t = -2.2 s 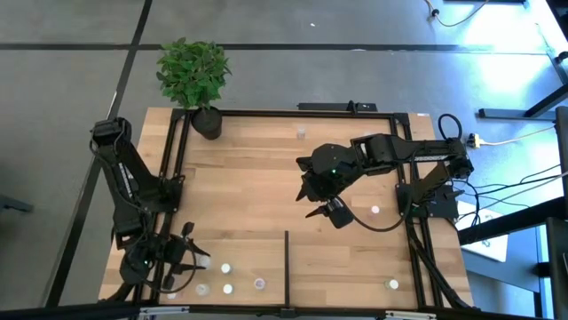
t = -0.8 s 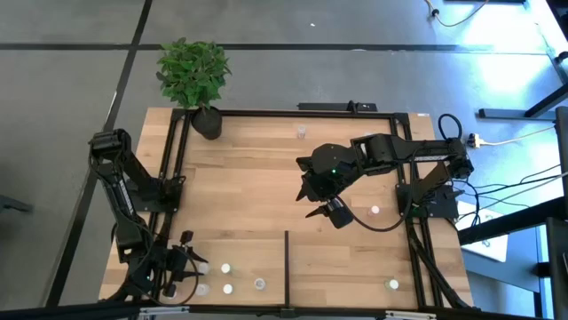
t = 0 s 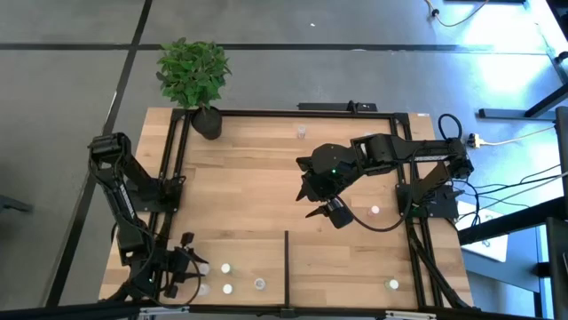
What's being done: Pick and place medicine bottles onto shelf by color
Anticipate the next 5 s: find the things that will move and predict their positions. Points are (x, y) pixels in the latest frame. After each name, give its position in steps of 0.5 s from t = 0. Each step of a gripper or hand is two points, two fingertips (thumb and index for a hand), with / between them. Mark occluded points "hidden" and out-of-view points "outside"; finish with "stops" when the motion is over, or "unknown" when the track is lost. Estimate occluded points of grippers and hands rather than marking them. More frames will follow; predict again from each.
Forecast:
robot's left gripper: (207, 266)/(204, 275) (207, 264)/(203, 277) (205, 264)/(200, 280) (203, 256)/(197, 272) (225, 215)/(224, 231) (230, 198)/(231, 213) (231, 196)/(232, 212) (231, 196)/(232, 212) (230, 190)/(233, 206) (232, 174)/(237, 188) (231, 165)/(237, 178)
robot's right gripper: (306, 218)/(297, 202) (306, 218)/(297, 202) (306, 218)/(297, 202) (306, 218)/(297, 202) (306, 218)/(297, 202) (302, 216)/(293, 199) (319, 191)/(321, 176) (335, 189)/(340, 174) (341, 157)/(349, 143) (311, 139)/(312, 125) (305, 136)/(306, 124)

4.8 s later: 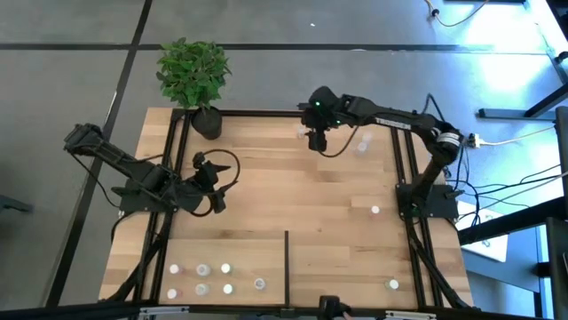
human hand: (345, 318)/(344, 313) (342, 315)/(339, 304) (339, 315)/(338, 302) (337, 315)/(337, 301) (329, 306)/(336, 295) (328, 303)/(336, 292) (331, 301)/(336, 291) (332, 300)/(336, 292) (334, 305)/(336, 297) (335, 308)/(336, 300) outside
robot's left gripper: (231, 168)/(237, 181) (230, 158)/(237, 171) (228, 148)/(236, 160) stops
robot's right gripper: (305, 134)/(307, 122) (302, 132)/(303, 120) (299, 128)/(301, 117) (299, 130)/(301, 118) (301, 136)/(302, 125) (302, 132)/(304, 120) (301, 133)/(303, 122) (301, 137)/(303, 126) (297, 136)/(299, 129) (297, 135)/(298, 128) (289, 142)/(289, 135)

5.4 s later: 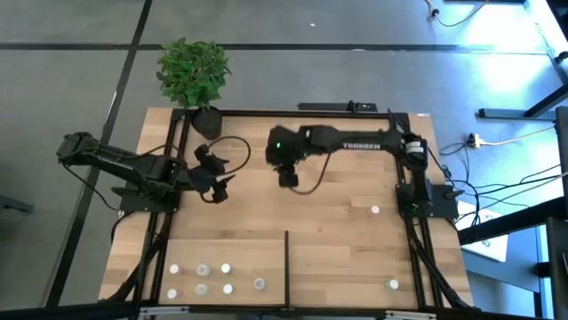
robot's left gripper: (230, 162)/(235, 175) (230, 181)/(234, 194) (228, 191)/(231, 205) (228, 191)/(231, 205) (228, 191)/(231, 205) (228, 191)/(231, 205) (228, 190)/(231, 204) (228, 190)/(231, 204) (228, 190)/(231, 204) (231, 187)/(234, 201) (246, 183)/(249, 197)
robot's right gripper: (275, 168)/(274, 160) (263, 192)/(261, 183) (264, 182)/(262, 173) (269, 183)/(267, 175) (269, 183)/(267, 176) (269, 186)/(267, 177) (270, 186)/(266, 174) (274, 183)/(271, 171) (275, 183)/(272, 170) (277, 186)/(272, 174) (289, 176)/(286, 162)

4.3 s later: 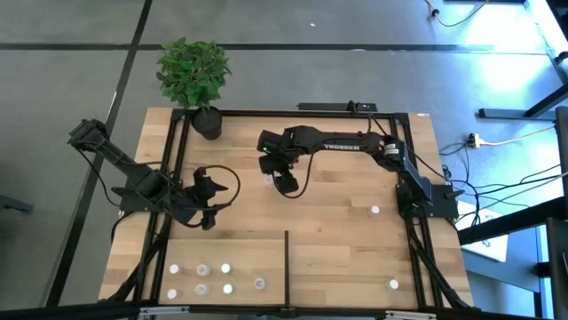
robot's left gripper: (228, 190)/(231, 204) (240, 185)/(244, 199) (252, 184)/(255, 197) (260, 177)/(263, 189) (262, 176)/(266, 187) (265, 175)/(269, 186) (268, 175)/(271, 187) (269, 174)/(273, 186) (267, 173)/(271, 184) (269, 178)/(271, 184) (270, 187)/(271, 193)
robot's right gripper: (276, 184)/(272, 172) (282, 177)/(279, 164) (303, 174)/(301, 159) stops

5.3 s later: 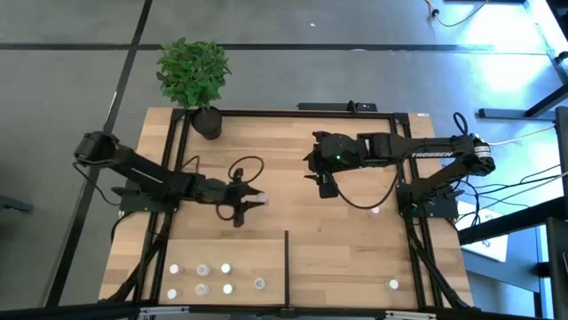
small translucent white bottle: (263, 199) (255, 230) (256, 253) (258, 249) (261, 253) (261, 256) (259, 258) (259, 261) stops
robot's left gripper: (264, 196)/(265, 203) (256, 227)/(255, 234) (258, 249)/(256, 257) (259, 246)/(259, 254) (263, 251)/(263, 259) (263, 252)/(263, 260) (261, 255)/(262, 263) (261, 258)/(261, 266) stops
robot's right gripper: (305, 176)/(304, 161) (307, 194)/(302, 179) (312, 209)/(303, 195) stops

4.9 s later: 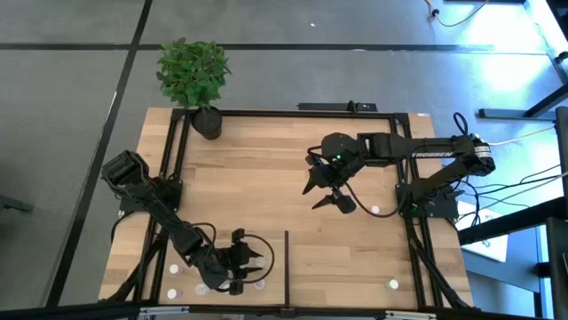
robot's left gripper: (262, 258)/(262, 268) (262, 257)/(262, 270) (262, 256)/(262, 272) (255, 248)/(253, 265) (241, 211)/(243, 227) (239, 196)/(243, 210) (235, 185)/(240, 198) (235, 187)/(240, 201) stops
robot's right gripper: (312, 209)/(303, 195) (312, 209)/(303, 195) (312, 209)/(303, 195) (312, 209)/(303, 195) (312, 209)/(303, 195) (309, 201)/(303, 187) (343, 183)/(354, 174) (360, 197)/(371, 188) (369, 212)/(380, 203) stops

